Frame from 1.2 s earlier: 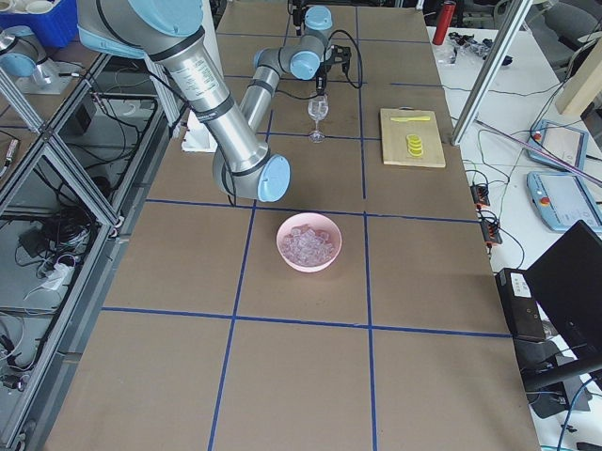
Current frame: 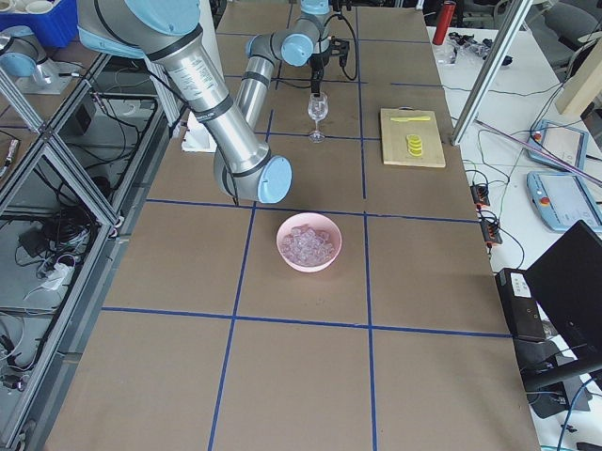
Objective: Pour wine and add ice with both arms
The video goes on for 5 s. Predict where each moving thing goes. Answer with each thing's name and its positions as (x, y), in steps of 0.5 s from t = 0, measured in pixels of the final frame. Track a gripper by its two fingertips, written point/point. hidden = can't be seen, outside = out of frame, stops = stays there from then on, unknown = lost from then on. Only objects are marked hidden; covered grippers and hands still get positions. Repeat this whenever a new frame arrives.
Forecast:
robot's left gripper: (346, 11)/(338, 20) outside/(350, 6) outside/(351, 3) outside/(351, 4) outside/(349, 5) outside/(345, 6) outside/(340, 5) outside outside stops
robot's right gripper: (319, 78)/(316, 96) (327, 97)/(325, 113) (343, 137)/(349, 154) (361, 191)/(369, 216) (356, 262)/(362, 294) (340, 293)/(344, 326) (338, 295)/(341, 328) (338, 292)/(342, 325) stops

